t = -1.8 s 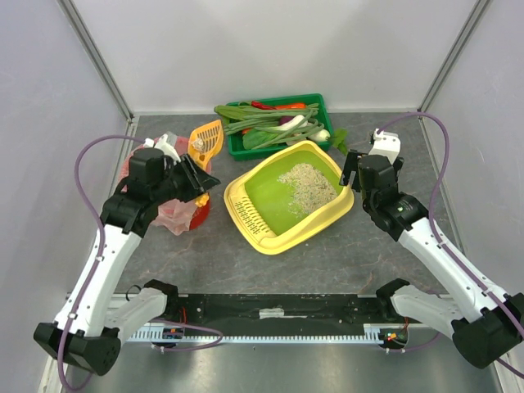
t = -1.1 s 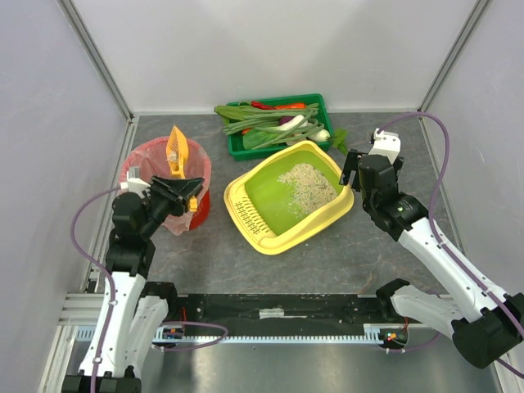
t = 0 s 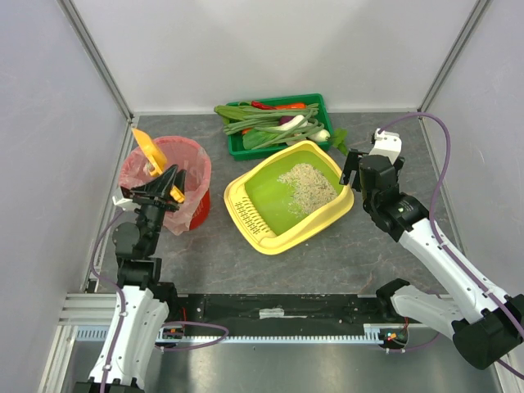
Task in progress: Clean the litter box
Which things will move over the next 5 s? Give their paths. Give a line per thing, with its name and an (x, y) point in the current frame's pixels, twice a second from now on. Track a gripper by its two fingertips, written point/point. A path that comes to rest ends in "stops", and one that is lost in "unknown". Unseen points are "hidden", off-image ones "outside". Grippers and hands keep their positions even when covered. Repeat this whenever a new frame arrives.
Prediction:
orange slotted litter scoop: (156, 161) (162, 163) (191, 119) (231, 105) (287, 142) (286, 169) (280, 177) (277, 177) (277, 176) (277, 177) (275, 180)
robot's left gripper: (182, 168)/(176, 164) (187, 169)/(181, 165) (200, 144)/(201, 138) (245, 146)/(253, 147) (270, 167)/(277, 172) (263, 196)/(269, 201) (258, 196)/(264, 201) stops
robot's right gripper: (349, 167)/(378, 172) (350, 167)/(379, 172) (351, 167)/(380, 172) (352, 166)/(381, 172) (353, 166)/(380, 170) (343, 177)/(364, 178) (342, 184)/(355, 184) (343, 183)/(350, 183) (339, 170)/(345, 169) (333, 162)/(338, 160) (324, 164)/(344, 160)

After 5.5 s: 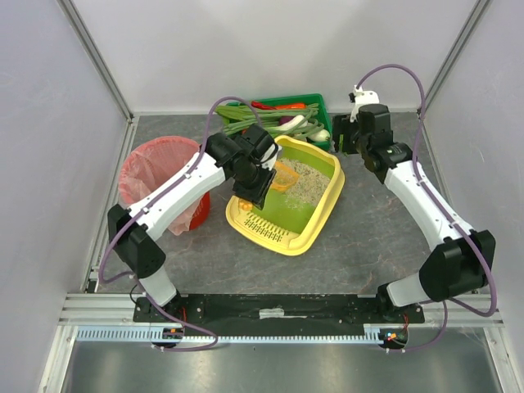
orange slotted litter scoop: (273, 183) (281, 187) (279, 200) (271, 207) (276, 200) (280, 194) (281, 192) (283, 189) stops
robot's left gripper: (254, 204)/(262, 207) (264, 209)/(271, 212) (262, 216)/(269, 219) (254, 221)/(262, 224) (260, 215)/(268, 217) (264, 210)/(271, 213) (268, 202)/(275, 205) (270, 198)/(277, 201) (267, 199)/(274, 202) (267, 197)/(274, 201) (271, 197)/(277, 200)
robot's right gripper: (333, 140)/(357, 138) (347, 134)/(373, 134) (351, 137)/(378, 139) (349, 139)/(374, 140) (348, 139)/(373, 141) (348, 138)/(373, 141) (348, 140)/(373, 143) stops

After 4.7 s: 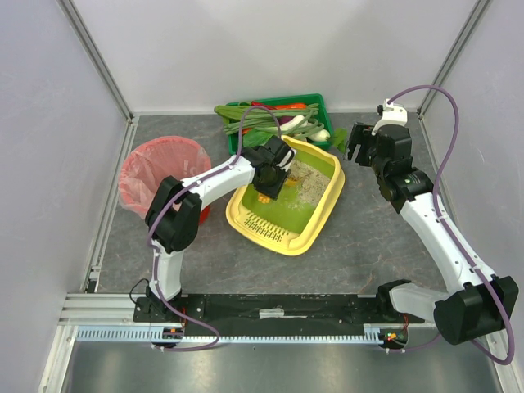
orange slotted litter scoop: (281, 187) (283, 188) (286, 186) (286, 186) (285, 191) (284, 194) (282, 197) (279, 198) (271, 203) (272, 213) (281, 200)
robot's left gripper: (269, 195)/(275, 198) (271, 200)/(277, 203) (272, 197)/(278, 200) (269, 201)/(275, 204) (267, 199)/(273, 203) (267, 208)/(272, 213) (264, 214)/(270, 218) (262, 215)/(268, 220) (256, 217)/(263, 222) (255, 225)/(262, 229) (267, 210)/(274, 214)
robot's right gripper: (348, 143)/(373, 146) (348, 143)/(373, 146) (347, 144)/(372, 148) (345, 145)/(370, 148) (344, 146)/(369, 149) (343, 146)/(367, 150) (343, 146)/(367, 149) (342, 145)/(366, 149) (341, 146)/(365, 149) (339, 147)/(363, 151) (339, 150)/(362, 154)

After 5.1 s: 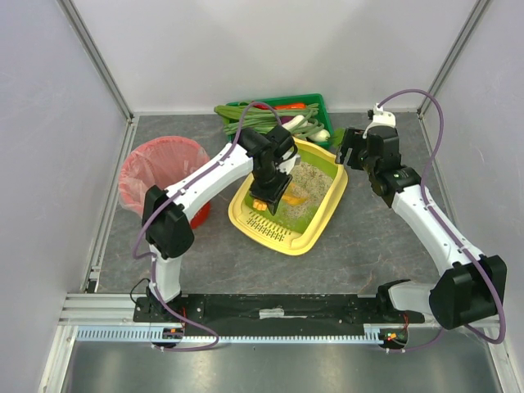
orange slotted litter scoop: (282, 198) (285, 192) (288, 184) (289, 183) (289, 182) (290, 181) (292, 183) (292, 184) (288, 186) (278, 193) (274, 202)
pale litter clump: hidden hidden hidden hidden hidden hidden (307, 174) (307, 175) (306, 177) (297, 183) (293, 194)
robot's left gripper: (267, 210)/(274, 214) (267, 211)/(274, 215) (275, 194)/(282, 197) (276, 199)/(283, 202) (275, 197)/(281, 199) (275, 196)/(282, 199) (278, 199)/(285, 201) (276, 202)/(283, 205) (272, 201)/(278, 205) (260, 210)/(265, 214) (255, 221)/(260, 225)

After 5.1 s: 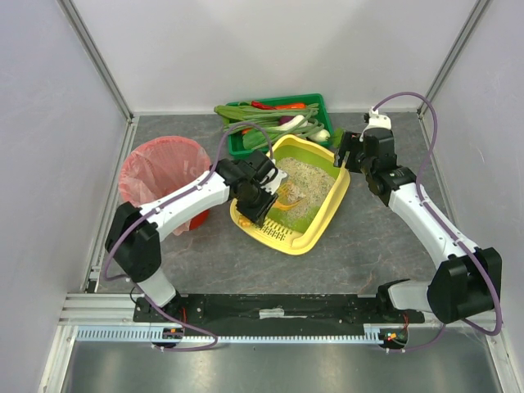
orange slotted litter scoop: (273, 203) (275, 201) (276, 199) (277, 199) (277, 199) (274, 198) (275, 198) (272, 196) (272, 193) (273, 190) (273, 187)
pale litter clump: (292, 195) (293, 193) (293, 191) (294, 193) (294, 193) (291, 192) (292, 192) (288, 189) (288, 185) (289, 181) (291, 176)
robot's left gripper: (255, 220)/(261, 225) (256, 224)/(262, 228) (259, 217)/(266, 220) (256, 217)/(263, 220) (258, 220)/(265, 224) (257, 219)/(264, 223) (257, 218)/(263, 222) (257, 218)/(263, 222) (256, 219)/(263, 222) (259, 216)/(265, 220) (254, 208)/(261, 212)

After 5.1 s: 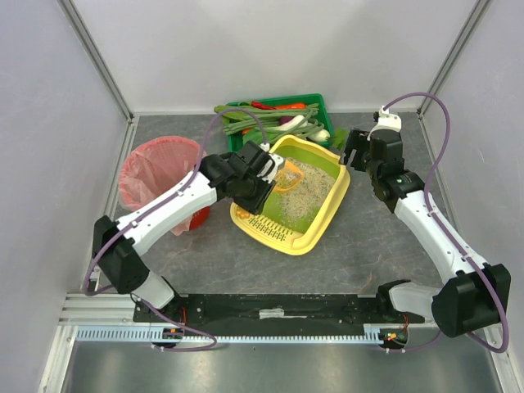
orange slotted litter scoop: (273, 187) (253, 163) (229, 143) (203, 154) (191, 158) (185, 160) (183, 171) (179, 176) (177, 168) (176, 160) (174, 154)
pale litter clump: (291, 176) (267, 148) (240, 124) (206, 137) (189, 145) (180, 152) hidden hidden hidden hidden hidden
robot's left gripper: (253, 207)/(260, 211) (243, 189)/(250, 192) (226, 171)/(234, 171) (212, 185)/(219, 182) (204, 188)/(209, 183) (206, 179)/(207, 172) (204, 183)/(202, 175) (201, 181)/(196, 173) (197, 169)/(194, 161) (198, 176)/(197, 168) (190, 187)/(196, 183)

